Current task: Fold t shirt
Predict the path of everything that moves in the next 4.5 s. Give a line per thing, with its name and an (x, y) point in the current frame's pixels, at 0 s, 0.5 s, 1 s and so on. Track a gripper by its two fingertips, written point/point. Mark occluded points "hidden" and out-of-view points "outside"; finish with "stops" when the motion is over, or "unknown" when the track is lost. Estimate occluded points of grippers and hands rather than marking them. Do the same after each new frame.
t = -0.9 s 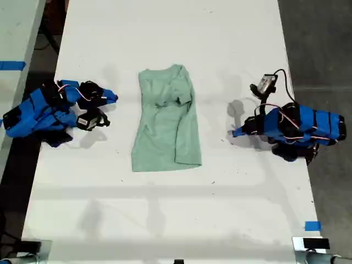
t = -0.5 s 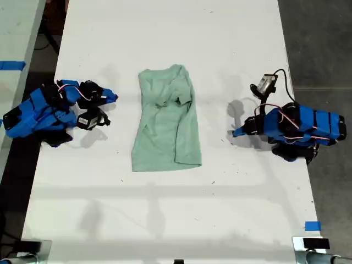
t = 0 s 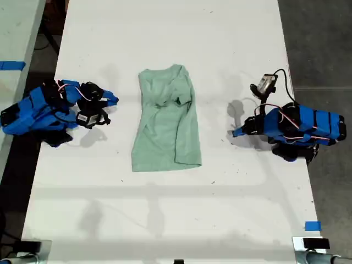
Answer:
robot's left gripper: (116, 103)/(116, 103) (129, 115)/(137, 112) (136, 136)/(146, 135) (134, 146)/(144, 146) (138, 146)/(139, 146) (146, 141)/(147, 142) (166, 139)/(169, 139) (168, 136)/(177, 137) (140, 120)/(149, 118) (118, 119)/(121, 116)

